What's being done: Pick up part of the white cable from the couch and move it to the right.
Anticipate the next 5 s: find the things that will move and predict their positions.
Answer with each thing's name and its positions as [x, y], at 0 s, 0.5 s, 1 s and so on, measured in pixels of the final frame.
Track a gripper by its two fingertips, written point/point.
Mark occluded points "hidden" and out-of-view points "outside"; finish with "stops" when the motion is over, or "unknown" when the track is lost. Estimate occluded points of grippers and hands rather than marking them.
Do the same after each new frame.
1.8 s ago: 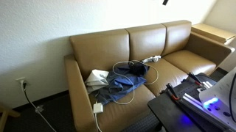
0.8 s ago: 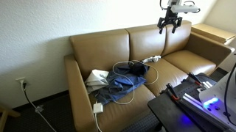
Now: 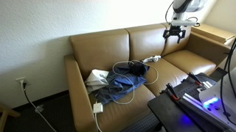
gripper: [177, 43]/[166, 43] [169, 50]/[159, 49] [170, 58]/[161, 57] [164, 59]/[155, 58] [164, 66]/[156, 66] [162, 66]/[155, 68] [161, 65]/[154, 68] [157, 66]/[151, 69] [159, 70]/[153, 72] [160, 70]/[154, 70] [158, 70]/[155, 70]

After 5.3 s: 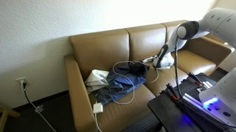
white cable: [131, 79] [130, 78] [129, 78] [126, 77] [123, 77] [121, 76] [113, 75] [104, 75] [98, 77] [85, 82] [78, 88]
gripper: [156, 69]/[156, 69] [153, 65]/[153, 65] [138, 57]/[137, 57] [136, 57]/[136, 57] [118, 54]/[117, 54] [102, 61]/[102, 61] [91, 58]/[91, 58] [68, 57]/[68, 57] [62, 57]/[62, 57] [33, 79]/[33, 79] [32, 83]/[31, 83]

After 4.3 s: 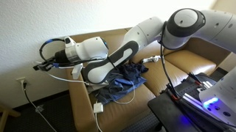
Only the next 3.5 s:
white cable: [88, 81] [80, 86] [72, 91] [72, 94] [84, 96] [92, 95] [96, 94] [99, 93]
gripper: [36, 68]/[35, 68] [34, 82]/[33, 83] [5, 76]/[4, 76] [15, 79]/[14, 79] [52, 83]/[51, 83] [68, 89]/[62, 92] [71, 68]/[62, 74] unknown

